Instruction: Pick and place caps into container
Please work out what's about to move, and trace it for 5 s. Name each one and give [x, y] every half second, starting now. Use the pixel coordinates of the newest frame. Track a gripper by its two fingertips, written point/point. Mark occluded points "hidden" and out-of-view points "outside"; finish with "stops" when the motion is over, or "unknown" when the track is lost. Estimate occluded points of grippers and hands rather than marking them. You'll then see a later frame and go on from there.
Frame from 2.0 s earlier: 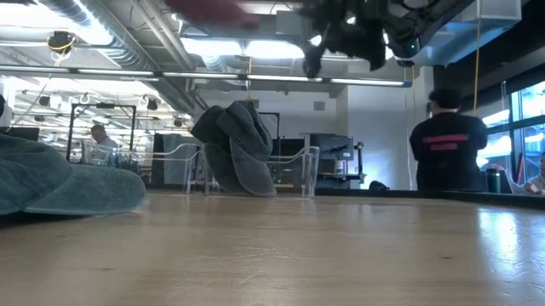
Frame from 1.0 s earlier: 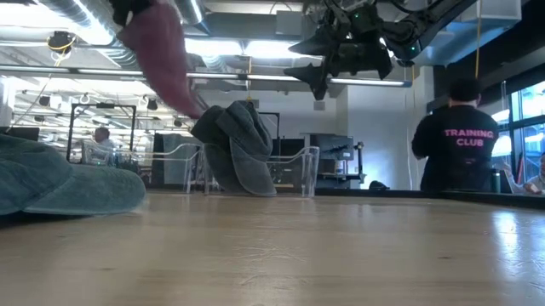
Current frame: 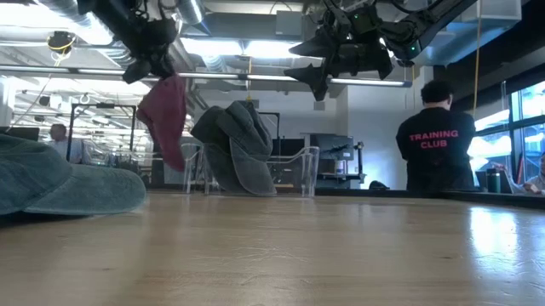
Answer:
maroon cap: [163, 116] [158, 127] [136, 151] [126, 146] [123, 143] stops
robot's left gripper: [176, 80]/[176, 81] [180, 89]/[179, 90] [139, 116]/[137, 116] [132, 109]/[130, 109] [138, 106]/[133, 107] [147, 100]/[135, 102] [159, 73]/[149, 77] [191, 79]/[193, 83] [149, 114]/[149, 120] [137, 98]/[135, 104] [153, 132]/[152, 136]

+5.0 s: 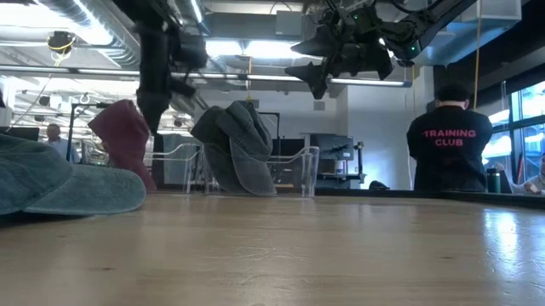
maroon cap: [123, 142] [112, 139] stops
grey-green cap: [56, 179] [56, 179] [56, 179] [56, 179] [56, 179] [56, 179] [58, 178] [37, 186] [32, 186] [26, 182] [3, 170]
robot's left gripper: [153, 132]/[152, 136] [121, 127]/[115, 132] [127, 112]/[122, 118] [169, 70]/[174, 68] [186, 49]/[185, 38] [142, 123]/[134, 116] [134, 176]/[124, 170] [85, 184]/[71, 169] [77, 189]/[65, 175] [57, 164]/[47, 141] [7, 163]/outside
robot's right gripper: [290, 51]/[285, 69] [290, 51]/[285, 69] [290, 51]/[285, 69] [287, 47]/[282, 66] [271, 19]/[263, 42] [267, 5]/[259, 34] [272, 8]/[263, 39] [275, 20]/[267, 50] stops

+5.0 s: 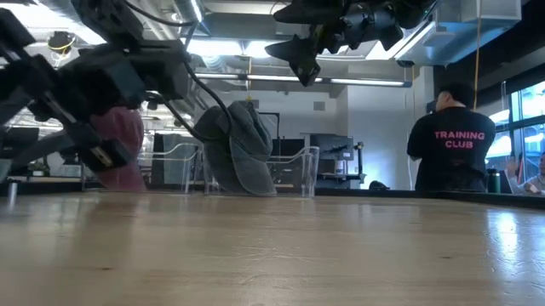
grey-green cap: [3, 170] hidden hidden [9, 176] [9, 176] [54, 183] [121, 191] [150, 187] [162, 185] stops
robot's left gripper: [7, 163]/outside outside outside [12, 102]/[12, 102] outside outside [209, 175]/[208, 175] [235, 87]/[235, 87] [195, 97]/[197, 95] [113, 103]/[132, 97] [72, 142]/[101, 129]
robot's right gripper: [275, 21]/[267, 51] [276, 22]/[267, 51] [275, 28]/[267, 55] [275, 28]/[267, 56] [275, 29]/[268, 57] [274, 26]/[269, 57] [290, 58]/[290, 86] [297, 67]/[297, 89] [295, 61]/[294, 83] [293, 58]/[290, 78] [292, 59]/[289, 78]

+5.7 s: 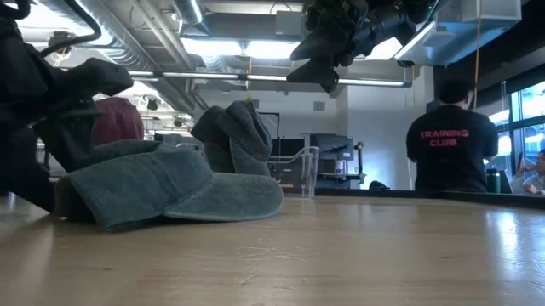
grey-green cap: [162, 185] [163, 184] [180, 130] [197, 75] [226, 74] [258, 86] [279, 95] [282, 102] [285, 109] [280, 108] [270, 108]
robot's left gripper: [67, 214]/[98, 201] [87, 207]/[110, 195] [133, 148]/[135, 146] [207, 4]/[208, 1] outside [285, 18]/[285, 16] [290, 56]/[290, 54] [273, 86]/[274, 85] [278, 87]/[279, 86] [277, 62]/[277, 62] [278, 73]/[278, 73]
robot's right gripper: [290, 60]/[288, 79] [290, 59]/[288, 79] [293, 51]/[289, 73] [310, 23]/[303, 44] [310, 33]/[307, 51] [338, 48]/[335, 67] [342, 46]/[340, 66] [340, 49]/[339, 69] [339, 54]/[339, 72] stops

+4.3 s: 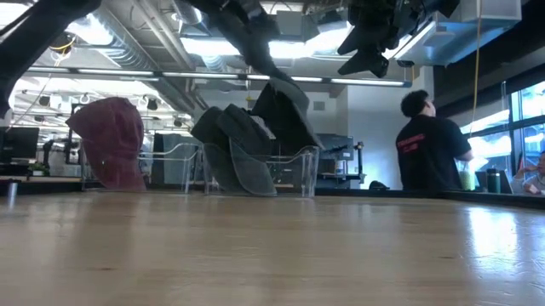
grey-green cap: [287, 113] [270, 100] [271, 119] [271, 127] [271, 127] [271, 131] [272, 139] [272, 147] stops
robot's left gripper: [281, 78]/[281, 78] [274, 69]/[274, 69] [277, 85]/[276, 85] [268, 93]/[267, 93] [271, 92]/[270, 92] [269, 93]/[266, 94] [288, 66]/[285, 58] [317, 32]/[315, 19] [331, 32]/[339, 24] outside outside
robot's right gripper: [338, 55]/[339, 73] [339, 56]/[340, 74] [339, 55]/[341, 74] [339, 53]/[340, 72] [342, 55]/[344, 75] [343, 55]/[344, 75] [346, 58]/[347, 77] [350, 50]/[347, 69] [360, 26]/[357, 45] [407, 7]/[395, 30] [411, 2]/[398, 25]

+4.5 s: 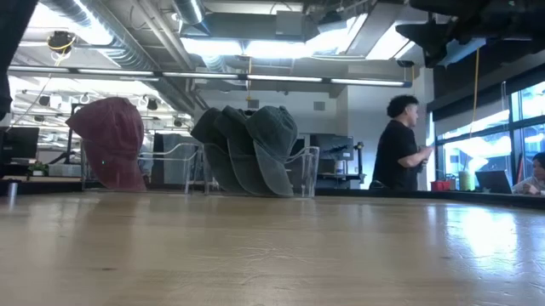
robot's left gripper: outside outside outside [144, 20]/[139, 5] [140, 41]/[135, 28] [140, 53]/[134, 40] [143, 64]/[137, 52] [145, 72]/[140, 62] stops
robot's right gripper: [407, 7]/[395, 30] [411, 2]/[398, 25] [411, 2]/[398, 25] [413, 6]/[398, 28] [420, 13]/[402, 34] [434, 22]/[414, 43] [429, 36]/[411, 56] [427, 41]/[410, 59] [413, 76]/[410, 89] [415, 83]/[413, 95] [414, 83]/[413, 95]

